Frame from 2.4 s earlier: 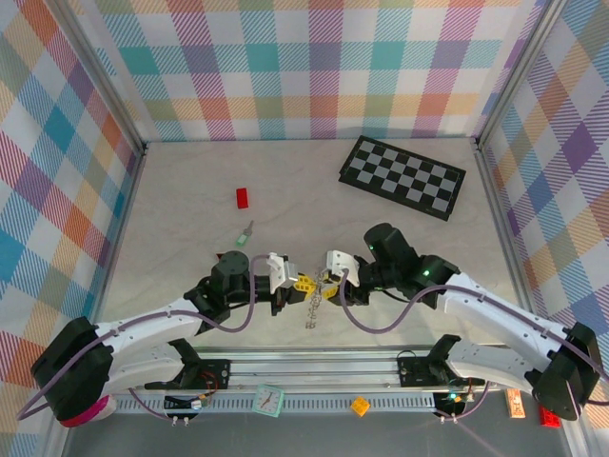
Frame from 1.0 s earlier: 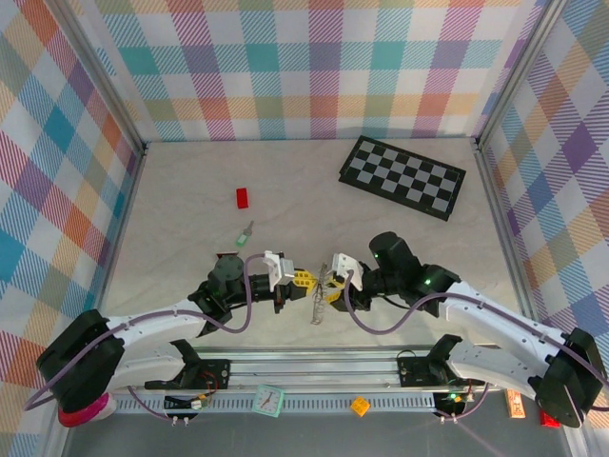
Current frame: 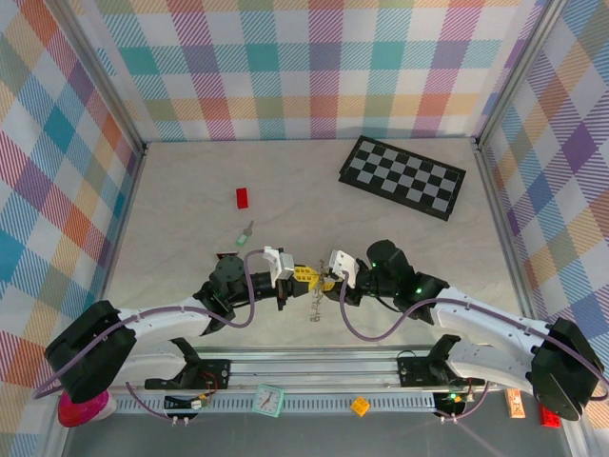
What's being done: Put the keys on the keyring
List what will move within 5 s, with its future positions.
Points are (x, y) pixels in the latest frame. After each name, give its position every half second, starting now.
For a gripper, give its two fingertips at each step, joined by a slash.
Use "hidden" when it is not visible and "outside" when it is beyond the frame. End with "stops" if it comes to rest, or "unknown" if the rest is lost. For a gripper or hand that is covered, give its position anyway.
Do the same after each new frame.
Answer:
metal disc with keyrings: (318, 290) (323, 293) (321, 294) (322, 295) (309, 287) (294, 280) (312, 286) (316, 284) stops
robot's left gripper: (319, 277)/(319, 277) (319, 277)/(319, 277) (317, 280)/(317, 280) (308, 269)/(313, 282) (252, 237)/(268, 245) (228, 235)/(249, 239) (235, 239)/(256, 243) (238, 242)/(259, 245) (245, 252)/(265, 253) (261, 280)/(278, 277) (298, 309)/(310, 307)
robot's right gripper: (320, 286)/(323, 276) (325, 278)/(325, 278) (327, 274)/(328, 274) (332, 277)/(332, 276) (314, 271)/(314, 271) (315, 262)/(315, 262) (348, 274)/(348, 274) (347, 269)/(351, 258) (329, 284)/(337, 283) (331, 290)/(340, 290) (342, 280)/(351, 281)

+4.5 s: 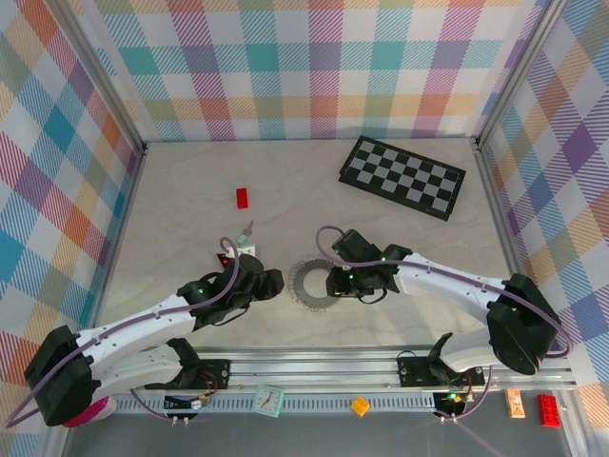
metal disc with keyrings: (317, 284) (317, 283) (318, 283) (318, 282) (318, 282) (318, 282) (316, 278) (307, 267) (310, 277) (317, 290) (318, 289)
key with black tag: hidden hidden hidden hidden hidden hidden hidden (330, 273) (330, 287) (334, 307) (336, 307)
robot's left gripper: (262, 281)/(279, 278) (299, 309)/(310, 307) (304, 306)/(312, 303) (303, 308)/(309, 306) (305, 308)/(307, 307) (309, 305)/(309, 305) (314, 282)/(314, 282) (301, 262)/(301, 262) (305, 272)/(305, 272) (308, 277)/(308, 277) (313, 281)/(313, 281)
robot's right gripper: (332, 289)/(340, 289) (342, 281)/(351, 281) (345, 284)/(354, 284) (345, 284)/(354, 284) (345, 285)/(353, 285) (345, 284)/(353, 284) (348, 270)/(358, 270) (339, 250)/(348, 245) (324, 265)/(327, 255) (318, 287)/(319, 278) (317, 288)/(318, 281)

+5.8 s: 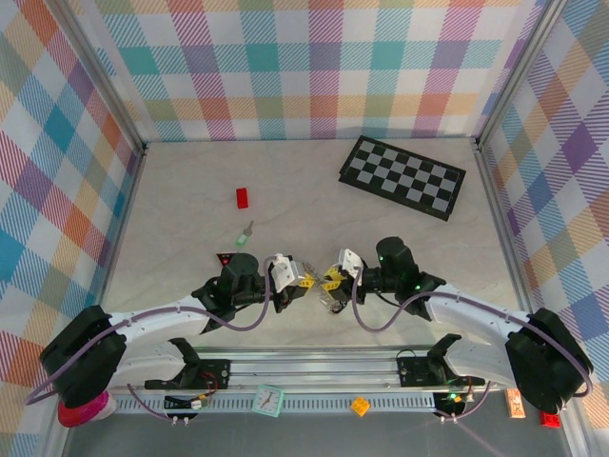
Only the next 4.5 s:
key with black tag: (339, 308) (340, 308) (340, 308) (334, 313) (329, 317) (325, 319) (321, 321) (323, 321) stops
robot's left gripper: (313, 282)/(313, 282) (313, 281)/(313, 281) (314, 281)/(314, 281) (314, 281)/(314, 281) (304, 273)/(309, 283) (304, 278)/(307, 287) (311, 282)/(311, 284) (312, 281)/(312, 281) (314, 279)/(314, 279) (313, 275)/(314, 277)
robot's right gripper: (323, 286)/(325, 278) (334, 281)/(337, 270) (322, 284)/(324, 276) (316, 283)/(316, 279) (315, 275)/(315, 275) (315, 280)/(315, 280) (314, 282)/(314, 282) (325, 275)/(326, 263) (318, 278)/(319, 268) (317, 276)/(317, 276)

